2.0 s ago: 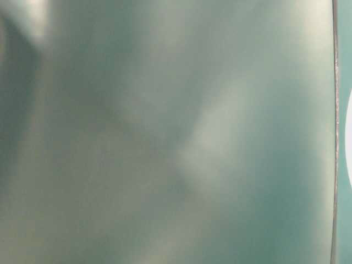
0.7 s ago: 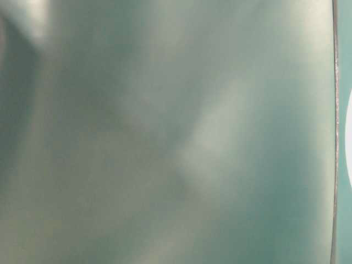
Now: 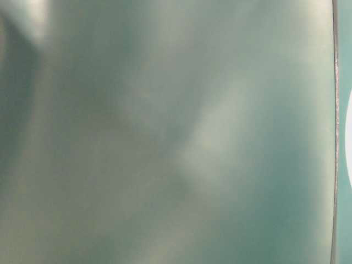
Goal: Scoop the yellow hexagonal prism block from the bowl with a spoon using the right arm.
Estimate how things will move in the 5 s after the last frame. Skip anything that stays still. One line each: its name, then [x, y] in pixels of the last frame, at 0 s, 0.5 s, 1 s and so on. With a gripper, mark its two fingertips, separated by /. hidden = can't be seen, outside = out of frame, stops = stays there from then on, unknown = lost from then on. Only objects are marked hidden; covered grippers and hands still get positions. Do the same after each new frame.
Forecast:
red plastic spoon: hidden hidden hidden hidden hidden hidden hidden [331, 49] [328, 56] [333, 52] [331, 48]
robot's right gripper: outside outside outside outside outside outside outside [289, 4]/[291, 16] [308, 44]/[308, 49] [331, 58]/[328, 62] [349, 58]/[344, 60]

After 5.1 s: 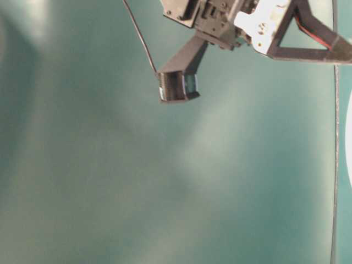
red plastic spoon: [330, 47] hidden hidden hidden hidden [318, 48] [326, 56] [337, 64] hidden hidden hidden
robot's right gripper: outside/[348, 61] outside outside/[346, 114] [330, 122]/[325, 117] [285, 116]/[285, 113] [280, 45]/[283, 51] [289, 44]/[293, 48] [315, 59]/[316, 59] [347, 65]/[342, 64] outside [346, 141]/[338, 133]

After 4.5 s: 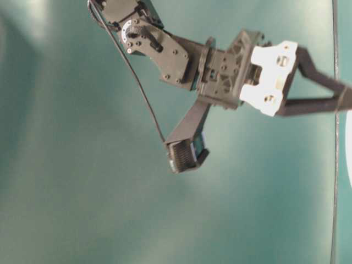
red plastic spoon: hidden hidden [339, 143] [317, 129] [327, 63] [326, 65] hidden hidden hidden [334, 147] [329, 128]
robot's right gripper: outside [346, 141]/[338, 133] [322, 150]/[317, 141] [269, 130]/[270, 125] [301, 57]/[297, 60] [308, 71]/[300, 73] [336, 72]/[324, 75] outside/[339, 93] [350, 124]/[338, 121] [337, 151]/[326, 145] [289, 125]/[283, 122]

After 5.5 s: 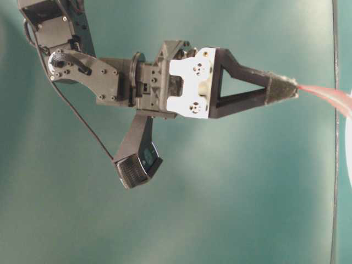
red plastic spoon: [320, 95] [335, 86] [346, 81] hidden hidden hidden hidden [318, 113] [327, 75] [331, 59] [335, 59]
robot's right gripper: [290, 89]/[286, 84] [319, 81]/[314, 75] [336, 90]/[330, 83] [346, 97]/[339, 89] outside/[351, 101] outside/[347, 126] [325, 165]/[320, 151] [284, 124]/[283, 113] [299, 76]/[295, 70] [306, 62]/[302, 57] [315, 51]/[310, 47]

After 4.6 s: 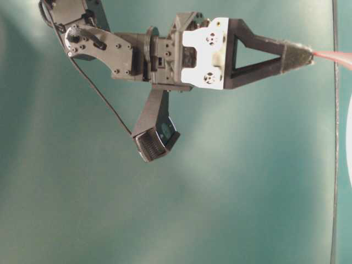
red plastic spoon: [331, 57] [337, 59] [343, 61] hidden hidden [347, 101] [347, 119] [346, 136] [343, 151] [334, 160] [325, 169]
white bowl: [349, 138] [349, 138] [349, 138] [349, 138] [349, 138] [349, 138] [349, 138] [348, 130] [348, 124] [349, 132] [350, 140]
robot's right gripper: [306, 61]/[303, 55] [319, 52]/[314, 48] [327, 68]/[322, 62] [345, 82]/[338, 74] outside/[345, 90] outside/[351, 106] [351, 140]/[344, 128] [341, 154]/[335, 140] [327, 166]/[322, 152] [315, 171]/[310, 157] [303, 171]/[299, 157]

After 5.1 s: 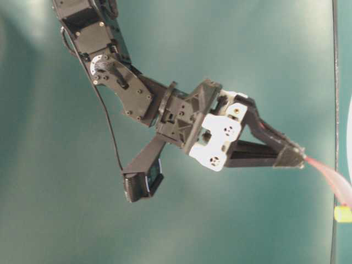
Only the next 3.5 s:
red plastic spoon: [323, 172] [287, 192] [250, 204] [192, 166] [189, 142] [201, 123] [215, 111] [230, 104]
yellow hexagonal prism block: [344, 214] [302, 231] [259, 238] [192, 187] [188, 161] [201, 144] [215, 133] [230, 128]
robot's right gripper: [295, 172]/[292, 159] [256, 188]/[258, 174] [225, 195]/[229, 181] [161, 159]/[171, 151] [149, 103]/[161, 103] [171, 91]/[180, 92] [184, 85]/[193, 88] [209, 73]/[215, 77]

